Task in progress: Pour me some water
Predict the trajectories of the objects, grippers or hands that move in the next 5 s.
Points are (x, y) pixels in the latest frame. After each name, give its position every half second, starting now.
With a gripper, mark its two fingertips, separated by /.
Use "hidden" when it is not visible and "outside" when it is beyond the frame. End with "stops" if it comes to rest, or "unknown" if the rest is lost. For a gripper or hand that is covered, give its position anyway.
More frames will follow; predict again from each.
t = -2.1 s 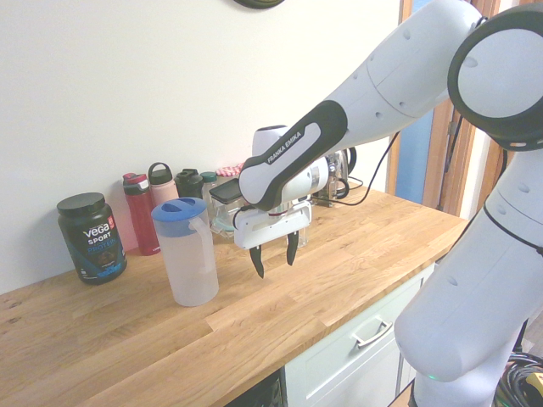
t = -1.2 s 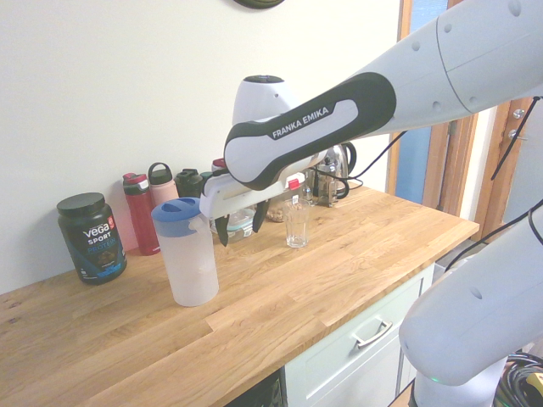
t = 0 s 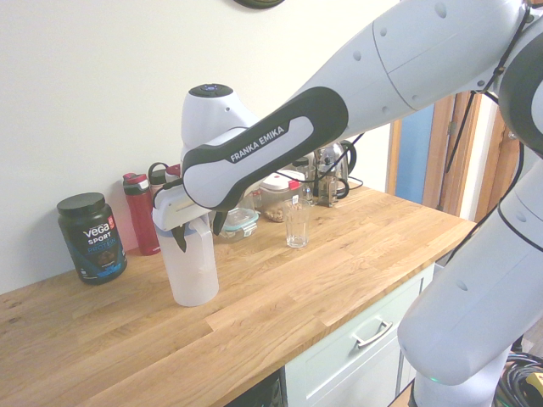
translucent pitcher with blue lid: (187, 252) (187, 252) (187, 252) (190, 245) (208, 234) (265, 230) (326, 230) (331, 220) (337, 209) (344, 199) (354, 193)
white gripper with black fingers: (184, 252)/(216, 236) (191, 253)/(214, 240) (198, 251)/(212, 242) (204, 241)/(215, 233) (224, 228)/(234, 221) (283, 220)/(292, 213) (346, 218)/(354, 211) (350, 206)/(357, 199) (354, 193)/(359, 188) (359, 181)/(363, 176) (364, 175)/(367, 170)

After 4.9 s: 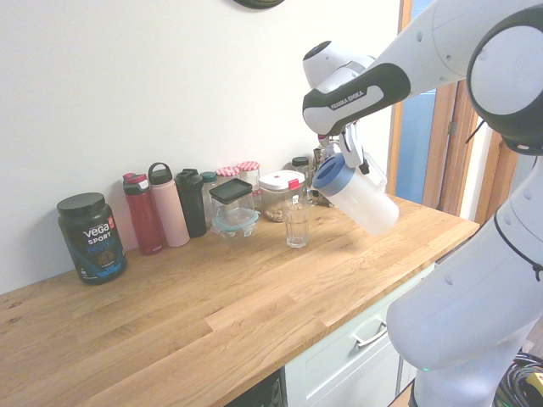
translucent pitcher with blue lid: (356, 193) (352, 193) (349, 190) (348, 188) (349, 187) (349, 186) (345, 187) (332, 190) (305, 197) (271, 207) (212, 228)
white gripper with black fingers: (367, 175)/(369, 170) (359, 175)/(360, 170) (355, 173)/(357, 167) (352, 169)/(355, 164) (353, 168)/(356, 163) (353, 166)/(357, 161) (353, 167)/(356, 162) (349, 172)/(353, 166) (326, 181)/(331, 176) (295, 192)/(301, 187) (232, 213)/(242, 208)

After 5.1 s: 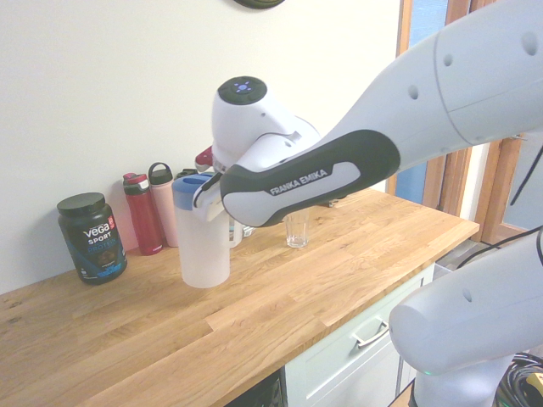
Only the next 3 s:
translucent pitcher with blue lid: (204, 231) (185, 238) (182, 246) (182, 251) stops
white gripper with black fingers: (224, 216)/(234, 210) (203, 228)/(214, 222) (199, 236)/(209, 229) (198, 239)/(212, 230) (204, 237)/(228, 224) (198, 244)/(226, 229) (201, 244)/(230, 223)

